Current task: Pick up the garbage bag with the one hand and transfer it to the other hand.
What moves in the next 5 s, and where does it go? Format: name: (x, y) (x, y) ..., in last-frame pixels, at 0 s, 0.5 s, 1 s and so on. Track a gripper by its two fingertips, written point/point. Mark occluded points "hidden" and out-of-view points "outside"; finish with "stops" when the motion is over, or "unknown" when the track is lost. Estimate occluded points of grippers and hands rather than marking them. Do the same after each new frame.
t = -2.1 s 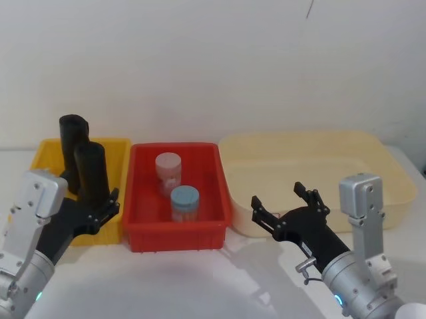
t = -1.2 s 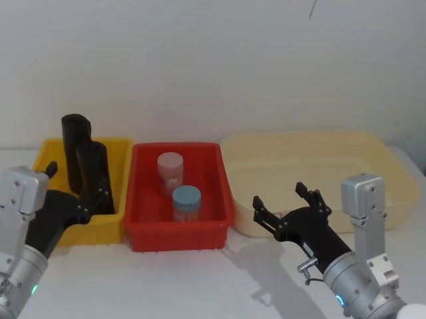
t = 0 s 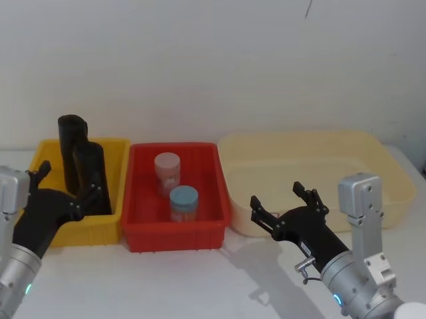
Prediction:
black garbage bag roll: (93, 181) (93, 181) (93, 181) (93, 181) (93, 181) (93, 181) (94, 180) (95, 180) (104, 162) (124, 146) (159, 139)
left gripper: (46, 164)/(96, 176) (43, 169)/(92, 178) (44, 170)/(92, 178) (50, 168)/(96, 175) (57, 165)/(101, 173) (64, 162)/(106, 170) (70, 159)/(109, 164) (74, 155)/(110, 157) (87, 136)/(120, 137) (109, 119)/(142, 120) (144, 111)/(176, 113)

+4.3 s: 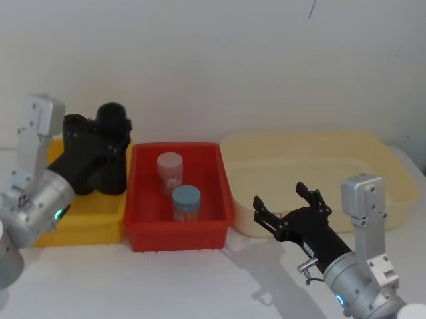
black garbage bag roll: (111, 149) (145, 142) (180, 135) (214, 130) (233, 134) (239, 136) stops
left gripper: (95, 122)/(128, 122) (130, 114)/(162, 115) (166, 106)/(197, 109) (199, 100)/(230, 104) (219, 103)/(250, 107) (225, 104)/(256, 108) stops
right gripper: (257, 200)/(300, 186) (256, 200)/(299, 186) (255, 200)/(298, 186) (254, 199)/(297, 185) (254, 199)/(297, 185) (251, 197)/(294, 182) (234, 194)/(278, 174) (222, 187)/(265, 165) (223, 175)/(266, 155) (222, 166)/(264, 149) (219, 161)/(256, 150)

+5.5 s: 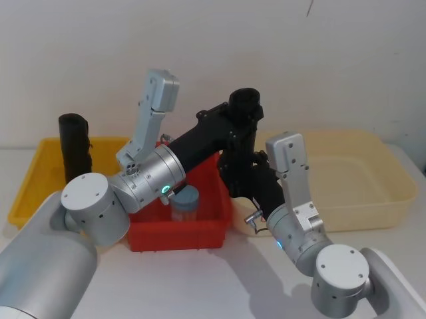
black garbage bag roll: (240, 137) (238, 138) (262, 129) (287, 121) (311, 112) (315, 141) (319, 169) stops
left gripper: (228, 105)/(260, 109) (226, 102)/(266, 113) (229, 100)/(267, 114) (232, 99)/(268, 116) (236, 98)/(270, 117) (225, 97)/(261, 116) (215, 96)/(252, 115) (174, 102)/(218, 120) (117, 120)/(169, 133) (84, 132)/(141, 142) (63, 140)/(124, 147)
right gripper: (222, 159)/(251, 152) (220, 159)/(250, 152) (243, 151)/(273, 145) (267, 143)/(297, 137) (290, 134)/(320, 130) (301, 126)/(339, 120) (312, 118)/(357, 111) (291, 117)/(336, 105) (249, 141)/(291, 121) (213, 170)/(253, 145) (183, 197)/(220, 168)

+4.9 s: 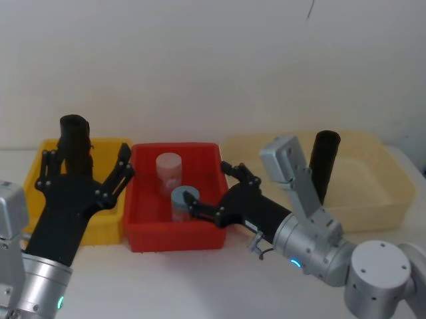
right gripper: (186, 195)/(224, 166) (169, 205)/(204, 177) (152, 209)/(188, 183) (146, 212)/(182, 187) (156, 204)/(191, 182) (166, 196)/(201, 177) (176, 191)/(210, 174) (180, 190)/(213, 173) (178, 188)/(212, 171) (177, 192)/(210, 175) (176, 195)/(209, 179)

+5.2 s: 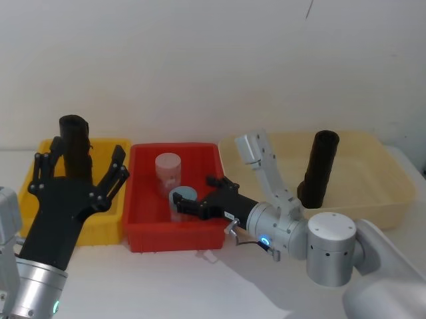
toothpick jar with blue lid: (184, 205) (184, 205) (184, 205) (184, 205) (184, 205) (184, 205) (184, 205) (188, 203) (192, 182) (222, 150) (249, 140)
right gripper: (176, 196)/(209, 179) (176, 191)/(210, 175) (175, 189)/(209, 174) (172, 192)/(206, 176) (171, 196)/(204, 179) (170, 199)/(203, 182) (170, 202)/(201, 186) (175, 199)/(199, 188) (178, 173)/(204, 163) (209, 140)/(235, 131) (236, 131)/(262, 122)

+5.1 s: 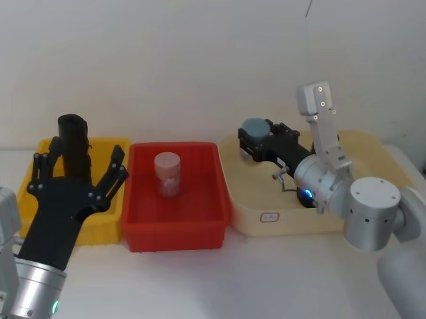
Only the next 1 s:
toothpick jar with blue lid: (254, 142) (266, 175) (257, 178)
right gripper: (241, 132)/(268, 124) (254, 140)/(286, 129) (247, 140)/(286, 127)

